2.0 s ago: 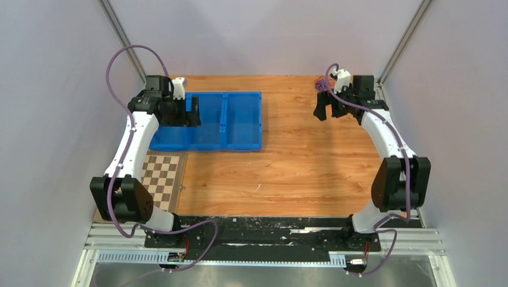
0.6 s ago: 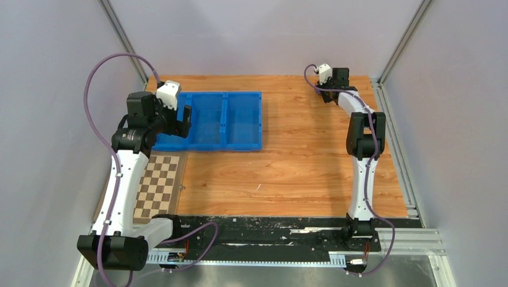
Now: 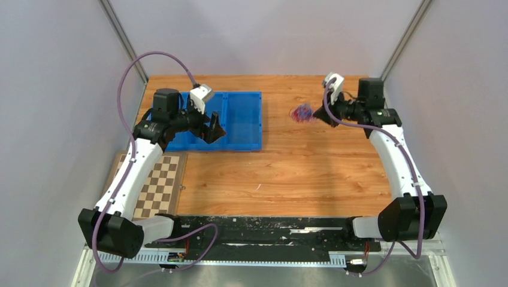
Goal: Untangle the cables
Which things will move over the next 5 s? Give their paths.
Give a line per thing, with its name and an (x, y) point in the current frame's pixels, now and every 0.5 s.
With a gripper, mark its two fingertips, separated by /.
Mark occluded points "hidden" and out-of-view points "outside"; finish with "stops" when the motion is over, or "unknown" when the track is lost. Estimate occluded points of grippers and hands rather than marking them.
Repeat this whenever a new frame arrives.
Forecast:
tangled red and blue cable bundle: (302, 113) (280, 177) (282, 179) (283, 179) (293, 170) (312, 161) (317, 161) (327, 162) (344, 161) (333, 160) (320, 157)
thin blue cable: (302, 113) (278, 176) (280, 177) (281, 177) (273, 170) (254, 166) (243, 170) (221, 177) (177, 174) (147, 132) (137, 80)
thin pink cable: (302, 113) (280, 177) (282, 179) (283, 179) (293, 170) (312, 161) (317, 161) (327, 162) (344, 161) (333, 160) (320, 157)
thin pink cable: (302, 113) (280, 177) (282, 179) (283, 179) (293, 170) (312, 161) (317, 161) (327, 162) (344, 161) (333, 160) (320, 157)
thin pink cable: (302, 113) (280, 177) (282, 179) (283, 179) (293, 170) (312, 161) (317, 161) (327, 162) (344, 161) (333, 160) (320, 157)
robot's left gripper: (211, 120)/(226, 132) (238, 162)/(247, 175) (264, 173)/(272, 182) (277, 177)/(277, 177) (261, 163)/(261, 163) (210, 163)/(210, 163) (188, 174)/(188, 174) (172, 176)/(172, 176) (152, 169)/(152, 169) (142, 115)/(142, 115) (117, 57)/(117, 57)
robot's right gripper: (313, 115)/(313, 115) (294, 164)/(300, 155) (293, 174)/(302, 169) (291, 176)/(292, 175) (306, 161)/(306, 161) (332, 157)/(332, 156) (336, 159)/(337, 159) (353, 161)/(354, 161) (366, 159)/(367, 159) (345, 154)/(345, 154) (328, 147)/(328, 147)

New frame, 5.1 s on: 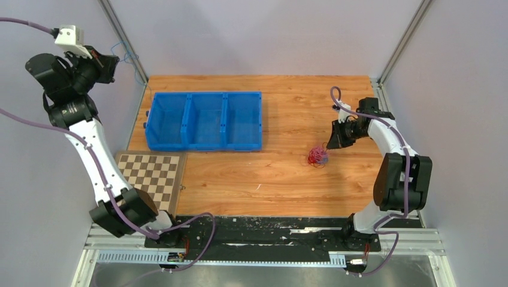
tangled red and blue cable bundle: (318, 156) (314, 158) (290, 166) (290, 167) (290, 167) (289, 168) (287, 169) (281, 168) stops
thin blue cable: (136, 73) (156, 116) (172, 130) (174, 132) (174, 132) (174, 132) (174, 132) (174, 132) hidden hidden (174, 132)
thin pink cable: (318, 156) (314, 158) (290, 166) (290, 166) (290, 166) (289, 167) (287, 167) (280, 165) (276, 156) (267, 135) (226, 79)
thin pink cable: (318, 156) (314, 158) (290, 166) (290, 167) (290, 167) (289, 168) (287, 169) (281, 168) stops
thin pink cable: (318, 156) (314, 158) (290, 166) (290, 167) (290, 167) (289, 168) (287, 169) (281, 168) stops
robot's left gripper: (118, 56)/(118, 56) (151, 101)/(151, 101) (187, 132)/(198, 141) (258, 170)/(263, 177) (286, 157)/(288, 162) (291, 158)/(293, 164) (289, 163)/(289, 163) (280, 155)/(280, 155) (279, 154)/(279, 154) (256, 97)/(256, 97) (195, 16)/(195, 16)
robot's right gripper: (327, 147)/(328, 147) (320, 149)/(320, 149) (300, 159)/(306, 156) (297, 163)/(304, 161) (296, 166)/(299, 165) (294, 164)/(296, 164) (294, 164)/(298, 163) (287, 158)/(296, 155) (280, 166)/(285, 164) stops

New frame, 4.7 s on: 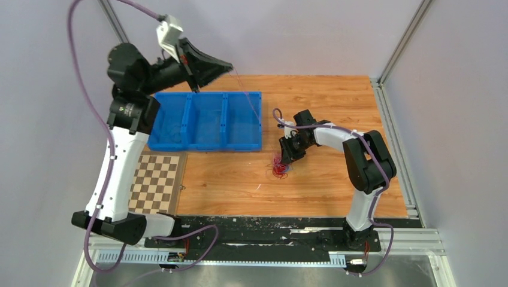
tangled red and blue cable bundle: (280, 167) (280, 167) (281, 168) (283, 169) (278, 167) (270, 161) (268, 159) (282, 146) (304, 138) (327, 137) (330, 136)
thin pink cable: (256, 114) (206, 56) (194, 62) (206, 107) (210, 126) (209, 130) hidden hidden hidden hidden hidden
thin pink cable: (280, 167) (280, 167) (281, 168) (283, 169) (278, 167) (270, 161) (268, 159) (282, 146) (304, 138) (327, 137) (330, 136)
thin pink cable: (280, 167) (280, 167) (281, 168) (283, 169) (278, 167) (270, 161) (268, 159) (282, 146) (304, 138) (327, 137) (330, 134)
robot's left gripper: (232, 65)/(232, 65) outside (182, 28)/(182, 28) (197, 73)/(197, 73) (214, 112)/(222, 121) (244, 149)/(247, 162) (249, 159)/(255, 168) (253, 165)/(253, 165) (244, 167)/(244, 167) (234, 148)/(234, 148) (227, 126)/(227, 126)
robot's right gripper: (282, 165)/(285, 164) (283, 165)/(285, 164) (284, 166)/(287, 164) (285, 167)/(286, 166) (280, 165)/(281, 165) (269, 160)/(269, 160) (267, 157)/(268, 157) (271, 153)/(271, 153) (308, 130)/(309, 130) (329, 136)/(330, 136) (341, 137)/(341, 137)

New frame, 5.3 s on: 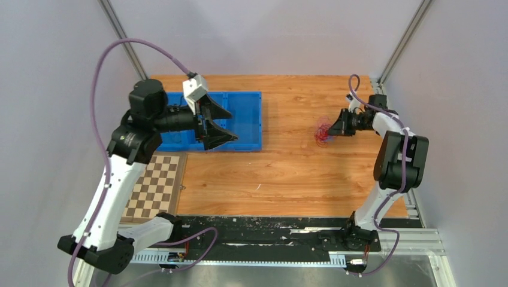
tangled red and blue cable bundle: (324, 132) (309, 123) (296, 115) (297, 110) (308, 110) (305, 127) (308, 146) (311, 157) stops
thin pink cable: (324, 132) (308, 124) (295, 118) (285, 130) (281, 145) (275, 124) (256, 101) (226, 76) (195, 93) (194, 106) (214, 117)
thin pink cable: (324, 130) (309, 120) (296, 111) (297, 107) (307, 106) (304, 122) (300, 135) (272, 135) (194, 160) (191, 169) (237, 166)
robot's left gripper: (233, 116)/(238, 135) (252, 129)/(257, 149) (276, 130)/(283, 150) (290, 143)/(291, 145) (282, 141)/(282, 141) (270, 108)/(270, 108) (243, 71)/(243, 71) (191, 9)/(191, 9) (191, 14)/(191, 14) (216, 33)/(216, 33) (236, 100)/(236, 100)
robot's right gripper: (326, 133)/(327, 133) (306, 111)/(306, 110) (294, 110)/(294, 109) (293, 110)/(293, 109) (310, 107)/(311, 107) (309, 126)/(311, 126) (311, 144)/(313, 144) (316, 155)/(317, 155) (310, 154)/(319, 151) (289, 142)/(298, 127) (292, 158)/(301, 144)

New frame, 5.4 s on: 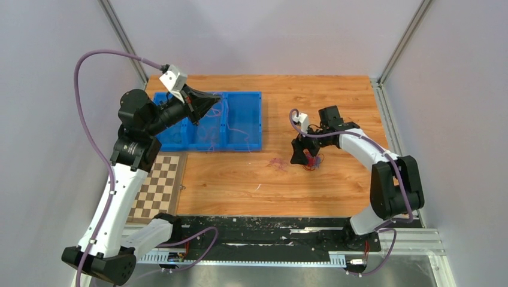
thin pink cable: (231, 127) (225, 127) (213, 115) (199, 107) (168, 110) (156, 104) (167, 91) (185, 87) (200, 115) (205, 125) (208, 130)
thin pink cable: (277, 163) (282, 160) (299, 140) (343, 120) (357, 118) (352, 114) (344, 114) (339, 116) (337, 117) (334, 121) (321, 123)
robot's left gripper: (220, 96)/(220, 96) (220, 98)/(220, 98) (178, 91)/(178, 91) (129, 94)/(129, 94) (117, 87)/(117, 87) (122, 49)/(122, 49) (143, 18)/(143, 18) (164, 15)/(164, 15) (195, 85)/(195, 85) (198, 115)/(207, 119) (207, 141)/(209, 142)
robot's right gripper: (291, 162)/(298, 149) (285, 166)/(290, 158) (309, 142)/(310, 142) (362, 115)/(363, 115) (377, 123)/(377, 123) (365, 115)/(365, 115) (351, 115)/(351, 115) (350, 119)/(351, 118) (350, 119)/(350, 119) (347, 121)/(348, 121) (342, 125)/(343, 125)

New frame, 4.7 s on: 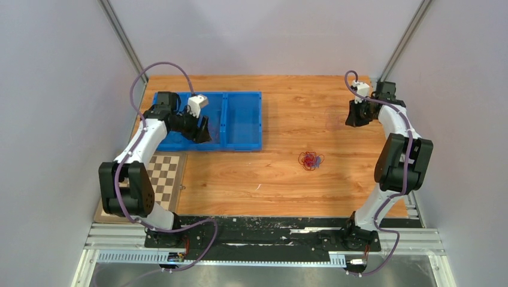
thin pink cable: (333, 122) (307, 124) (276, 125) (255, 125) (240, 113) (237, 106) (224, 102) (205, 91) (221, 89) (210, 88) (207, 92)
robot's left gripper: (202, 133)/(211, 139) (206, 128)/(206, 128) (214, 87)/(226, 103) (260, 123)/(260, 123) (226, 108)/(226, 108) (217, 81)/(217, 81) (203, 45)/(203, 45) (194, 36)/(194, 36) (196, 34)/(196, 34) (188, 50)/(188, 50) (179, 27)/(179, 27)
robot's right gripper: (346, 123)/(347, 123) (336, 120)/(337, 119) (303, 112)/(303, 111) (282, 123)/(282, 122) (296, 117)/(296, 116) (284, 120)/(291, 110) (285, 125)/(294, 110) (292, 134)/(302, 117) (306, 133)/(318, 119) (308, 139)/(321, 127) (307, 141)/(320, 130)

